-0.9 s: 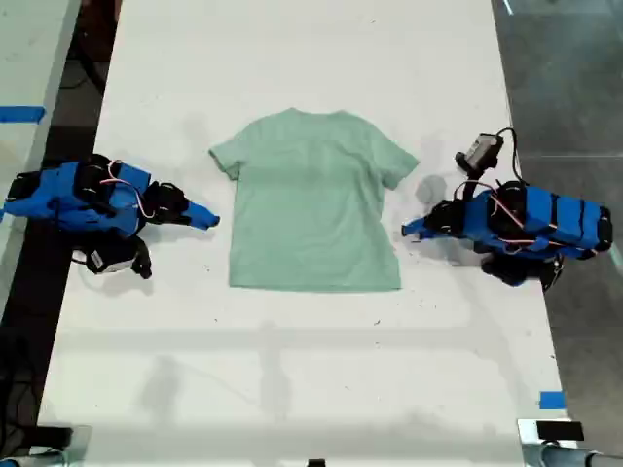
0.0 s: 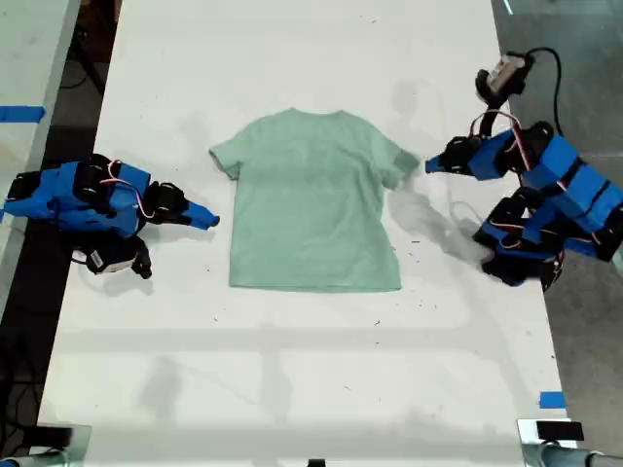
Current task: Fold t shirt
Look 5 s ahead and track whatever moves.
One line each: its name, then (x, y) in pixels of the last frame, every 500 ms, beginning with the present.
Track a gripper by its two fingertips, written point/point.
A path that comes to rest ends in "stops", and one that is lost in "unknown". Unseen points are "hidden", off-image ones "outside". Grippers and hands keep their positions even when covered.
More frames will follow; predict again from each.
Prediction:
robot's right gripper: (432, 165)/(429, 164) (429, 153)/(415, 151) (422, 158)/(409, 156) (419, 154)/(417, 153) (399, 118)/(397, 118) (327, 155)/(325, 156) (322, 175)/(311, 178) (410, 183)/(409, 183) (418, 231)/(415, 231) stops

